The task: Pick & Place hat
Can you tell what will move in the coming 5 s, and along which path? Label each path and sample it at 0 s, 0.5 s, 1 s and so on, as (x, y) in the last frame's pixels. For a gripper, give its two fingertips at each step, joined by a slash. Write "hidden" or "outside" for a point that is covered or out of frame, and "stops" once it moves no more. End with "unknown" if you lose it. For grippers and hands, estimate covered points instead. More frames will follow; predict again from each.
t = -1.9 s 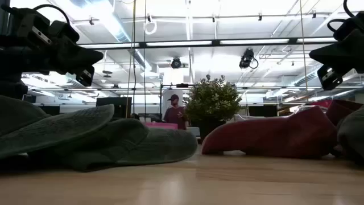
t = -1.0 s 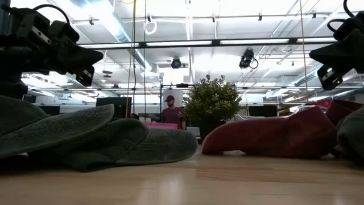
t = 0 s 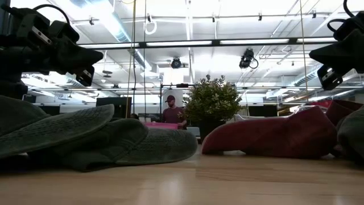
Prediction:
left gripper: (103, 56)/(103, 54) (103, 55)/(103, 53) (106, 49)/(106, 46) (108, 47)/(108, 44) (110, 45)/(110, 42) outside outside (144, 9)/(146, 6) (144, 29)/(148, 21) (163, 19)/(159, 11) (182, 10)/(171, 1)
right gripper: (309, 55)/(309, 53) (309, 55)/(309, 53) (309, 52)/(309, 50) (309, 35)/(309, 33) (308, 19)/(309, 16) outside outside outside (260, 12)/(261, 7) (271, 33)/(271, 21) (282, 54)/(282, 34)

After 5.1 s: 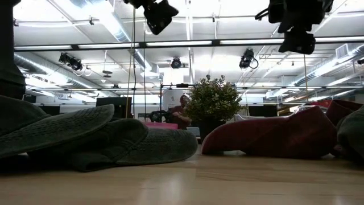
olive green baseball cap: (39, 128) (39, 128) (39, 128) (39, 128) (38, 130) (35, 136) (37, 124) (85, 54) (139, 25) (180, 7) (202, 6)
olive green baseball cap: (115, 145) (115, 145) (115, 145) (115, 145) (115, 145) (114, 145) (122, 143) (139, 143) (172, 139) (192, 137) (192, 137)
left gripper: (179, 12)/(165, 2) (134, 48)/(104, 32) (125, 93)/(92, 83) (120, 105)/(86, 95) (113, 113)/(83, 105) (102, 113)/(84, 113) (84, 69)/(73, 73) outside outside outside outside
right gripper: (279, 51)/(278, 32) (263, 37)/(259, 14) (253, 33)/(249, 11) (249, 36)/(244, 14) (246, 38)/(241, 15) (247, 37)/(241, 15) (247, 37)/(241, 15) (248, 34)/(242, 13) (250, 27)/(244, 6) (249, 24)/(244, 3) (241, 28)/(239, 6)

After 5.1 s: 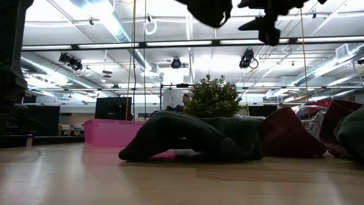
olive green baseball cap: (208, 6) (207, 3) (206, 2) (207, 3) (205, 3) (195, 3) (204, 3) (224, 14) (247, 36) (269, 58) (278, 78)
right gripper: (238, 29)/(238, 6) (220, 6)/(220, 0) (219, 2)/(219, 0) outside outside outside outside outside outside outside (270, 55)/(273, 56)

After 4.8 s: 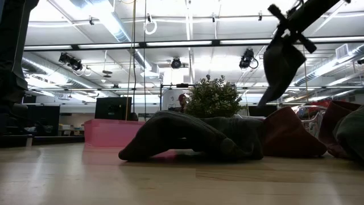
olive green baseball cap: (281, 69) (275, 87) (272, 103) (275, 112) (274, 118) (277, 119) (296, 117) stops
left gripper: outside outside outside outside outside outside outside outside outside (162, 3)/(159, 0) (172, 10)/(172, 1)
right gripper: (274, 46)/(278, 47) (265, 66)/(268, 67) (260, 83)/(264, 84) (269, 92)/(273, 92) (272, 102)/(277, 102) (278, 102)/(282, 103) (302, 96)/(305, 97) (309, 96)/(315, 98) (307, 84)/(326, 94) (308, 44)/(315, 38) (319, 32)/(324, 19)

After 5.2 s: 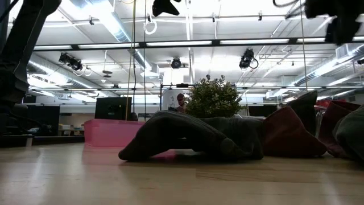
red baseball cap: (344, 125) (344, 125) (342, 126) (341, 128) (327, 107) (306, 73) (284, 39) (256, 25) (228, 11) (211, 3) (210, 6)
olive green baseball cap: (355, 136) (355, 136) (354, 135) (353, 135) (342, 122) (324, 100) (307, 79) (289, 97) (271, 116) (260, 128) (260, 128)
right gripper: (326, 40)/(336, 31) (338, 71)/(363, 74) (338, 79)/(362, 86) (339, 88)/(362, 98) outside outside outside outside outside outside (229, 0)/(230, 0)

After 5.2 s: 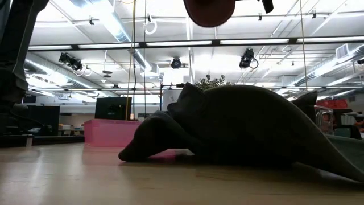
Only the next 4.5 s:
red baseball cap: (209, 7) (209, 7) (203, 13) (167, 32) (148, 48) (150, 57) (150, 70) (146, 90) (143, 98) (139, 105)
left gripper: outside (196, 1)/(198, 0) outside (151, 8)/(155, 8) (148, 14)/(151, 14) (142, 24)/(146, 24) (146, 44)/(150, 44) (136, 62)/(140, 61) (131, 73)/(135, 72) (129, 83)/(132, 81)
right gripper: (229, 0)/(230, 0) (229, 0)/(230, 0) (228, 1)/(229, 0) (232, 5)/(232, 0) (235, 9)/(235, 0) (236, 11)/(235, 0) (236, 13)/(234, 0) stops

